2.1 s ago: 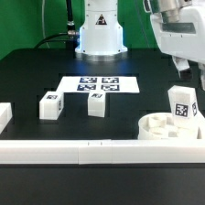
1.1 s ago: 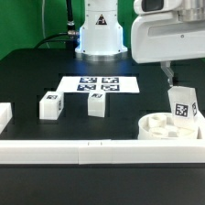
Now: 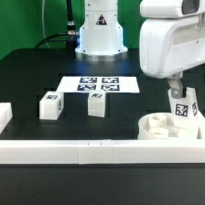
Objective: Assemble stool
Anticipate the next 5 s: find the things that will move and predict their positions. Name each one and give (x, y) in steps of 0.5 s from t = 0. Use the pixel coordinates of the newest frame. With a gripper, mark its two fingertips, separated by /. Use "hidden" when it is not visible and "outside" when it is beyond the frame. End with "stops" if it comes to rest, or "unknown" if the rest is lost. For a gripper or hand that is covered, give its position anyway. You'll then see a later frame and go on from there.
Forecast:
white stool leg: (184, 108) (184, 108) (181, 109) (184, 109) (187, 109) (188, 109) stops
round white stool seat: (168, 130) (168, 130) (166, 130) (167, 129) (168, 128) (167, 129) (168, 129) (168, 130) (168, 129) (167, 127) (166, 126)
gripper: (182, 95)/outside (178, 105)/(196, 92) (179, 105)/(190, 97) (178, 104)/(193, 98) (177, 102)/(198, 100) (178, 101)/(199, 101) (184, 99)/(200, 103) (189, 98)/(201, 104) (193, 99)/(194, 104) (194, 99)/(189, 104) (190, 71)/(184, 76)

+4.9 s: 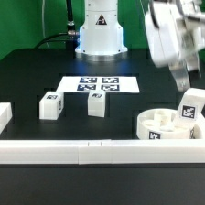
gripper: (193, 80)/(186, 87) (183, 52)/(176, 56) (177, 58)/(173, 62) (139, 62)/(139, 65) (138, 62)/(148, 66) (127, 66)/(156, 65) (104, 80)/(142, 76) (80, 88)/(118, 82) (69, 93)/(106, 90) (66, 96)/(101, 95) (73, 97)/(106, 96)

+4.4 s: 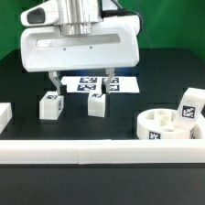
white stool leg: (97, 103) (97, 103) (97, 103) (97, 103) (97, 103) (97, 103) (97, 103) (98, 100) (101, 93) (103, 86) (105, 85)
gripper: (66, 95)/(101, 94) (70, 97)/(103, 96) (75, 93)/(106, 94) (78, 92)/(108, 93) (77, 98)/(108, 99) (81, 100)/(112, 100) (81, 101)/(112, 102) (81, 106)/(112, 108) (89, 107)/(104, 108) (94, 92)/(110, 91) (93, 92)/(110, 91)

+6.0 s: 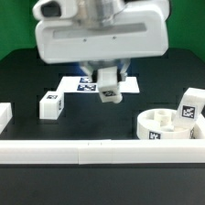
white stool leg: (109, 85) (128, 84) (138, 84) (144, 84) (154, 87) (158, 90) (160, 94) (158, 96) (156, 99) (156, 102) (156, 104)
gripper: (101, 79)/(120, 78) (103, 76)/(123, 75) (127, 72)/(148, 71) (138, 71)/(158, 71) (144, 72)/(163, 72) (148, 76)/(166, 76) (155, 81)/(172, 82) (151, 81)/(169, 82) (150, 84)/(168, 85) (150, 90)/(167, 91) (143, 90)/(170, 91)

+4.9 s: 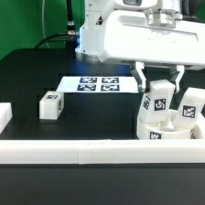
gripper: (150, 91)/(167, 92) (137, 79)/(172, 80) (120, 64)/(158, 65) (126, 68)/(163, 65) (133, 73)/(165, 69) (140, 75)/(158, 68) (155, 78)/(154, 71) (163, 93)/(148, 83) (160, 96)/(149, 87) (156, 94)/(150, 89) (147, 94)/(152, 89)

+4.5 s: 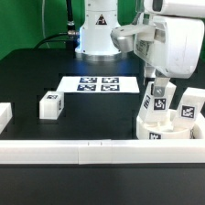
white stool leg: (156, 104) (155, 104) (154, 105) (153, 105) (152, 105) (151, 105) (149, 105) (147, 105) stops
gripper: (156, 94)/(150, 89) (147, 94)/(152, 89) (145, 93)/(158, 90) (143, 92)/(162, 91) (146, 91)/(166, 93) (146, 90)/(164, 94) (149, 91)/(157, 95) (154, 92)/(152, 97) (157, 92)/(151, 97) (160, 76)/(157, 83) (153, 77)/(175, 81)

